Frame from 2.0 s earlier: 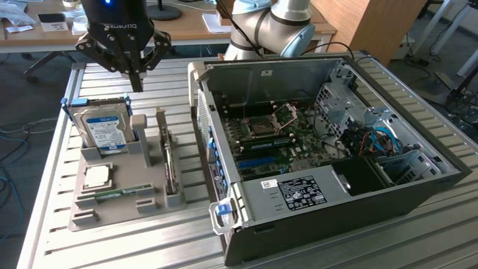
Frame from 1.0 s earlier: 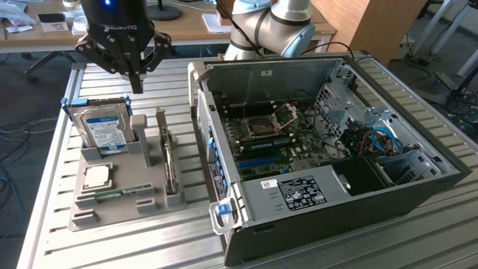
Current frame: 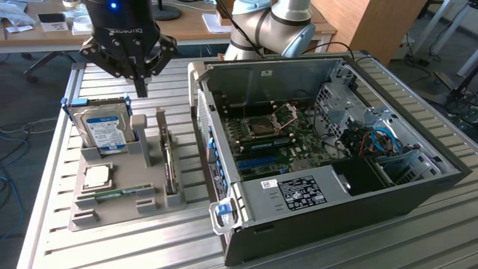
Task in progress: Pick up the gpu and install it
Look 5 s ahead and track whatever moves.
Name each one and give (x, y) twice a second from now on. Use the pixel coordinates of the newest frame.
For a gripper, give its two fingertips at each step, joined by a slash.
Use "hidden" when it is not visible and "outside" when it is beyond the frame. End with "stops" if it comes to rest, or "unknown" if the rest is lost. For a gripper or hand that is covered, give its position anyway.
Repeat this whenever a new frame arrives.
gripper: (144, 97)/(143, 97) (145, 100)/(144, 100) (146, 103)/(145, 103) (146, 106)/(146, 106) (147, 106)/(147, 106) (149, 107)/(149, 107) (149, 107)/(149, 107) (149, 107)/(149, 107) (149, 107)/(149, 107) (157, 106)/(141, 108) (159, 106)/(139, 108)

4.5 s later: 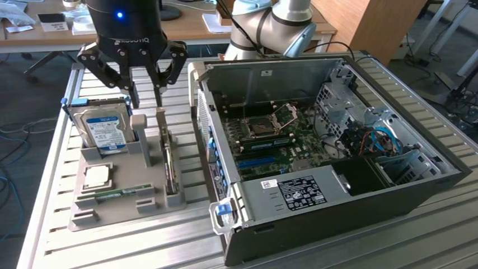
gripper: (157, 106)/(141, 108) (159, 106)/(139, 108) (160, 109)/(139, 111) (160, 112)/(140, 113) (160, 112)/(140, 113) (160, 113)/(140, 115) (161, 115)/(141, 116) (161, 117)/(141, 119) stops

